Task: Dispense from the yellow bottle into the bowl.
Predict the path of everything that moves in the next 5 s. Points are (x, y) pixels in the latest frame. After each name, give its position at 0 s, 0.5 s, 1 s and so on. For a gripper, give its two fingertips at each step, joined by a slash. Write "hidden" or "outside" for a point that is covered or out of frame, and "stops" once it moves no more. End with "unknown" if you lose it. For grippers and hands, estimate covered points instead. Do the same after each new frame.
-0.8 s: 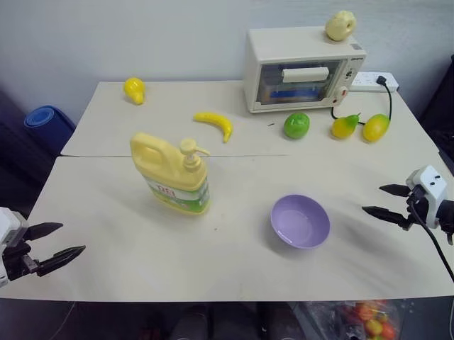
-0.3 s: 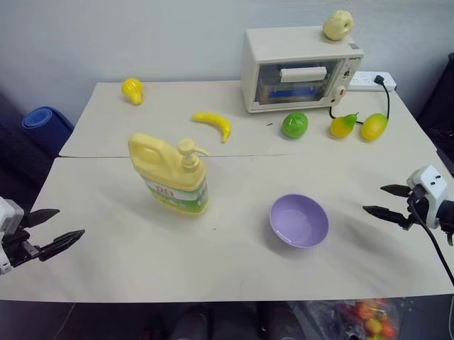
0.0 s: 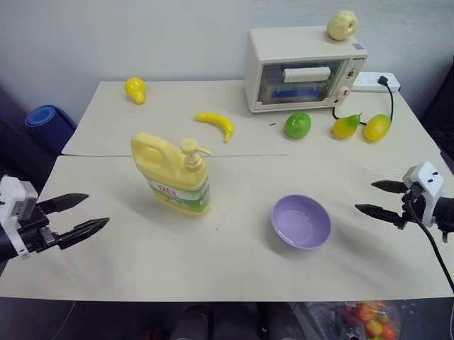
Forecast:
purple bowl: (300, 221) (300, 221) (302, 216) (305, 210) (298, 196) (257, 164) (238, 154) (228, 157) (224, 158) stops
yellow bottle pump head: (190, 148) (190, 148) (190, 148) (190, 148) (190, 148) (190, 148) (184, 147) (180, 147) (180, 148) (180, 149) (181, 153)
left gripper: (89, 195)/(109, 219) (161, 227)/(155, 281) (165, 211)/(161, 264) (170, 195)/(166, 246) (165, 161)/(162, 211) (154, 115)/(153, 138) (175, 126)/(174, 130) (186, 135)/(185, 139) (185, 138)/(184, 141) (184, 140)/(183, 143) (185, 145)/(183, 148)
right gripper: (371, 183)/(355, 206) (318, 215)/(305, 244) (310, 218)/(300, 239) (303, 221)/(295, 234) (291, 215)/(285, 222) (258, 185)/(253, 195) (243, 175)/(239, 186) (234, 179)/(231, 191) (231, 180)/(227, 193) stops

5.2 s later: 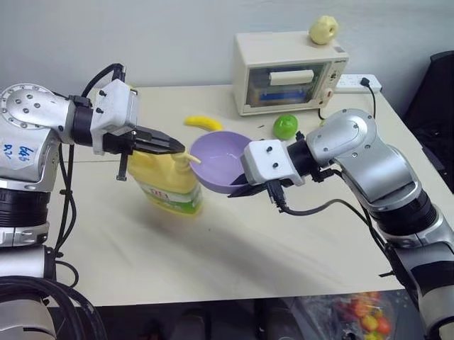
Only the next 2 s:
purple bowl: (223, 162) (223, 164) (223, 164) (233, 171) (273, 186)
left gripper: (185, 147)/(184, 150) (183, 147)/(181, 150) (186, 139)/(184, 142) (142, 128)/(138, 157) (111, 167)/(112, 220)
right gripper: (230, 184)/(227, 197) (230, 185)/(227, 198) (230, 186)/(228, 198) (238, 193)/(235, 205) (268, 203)/(264, 210)

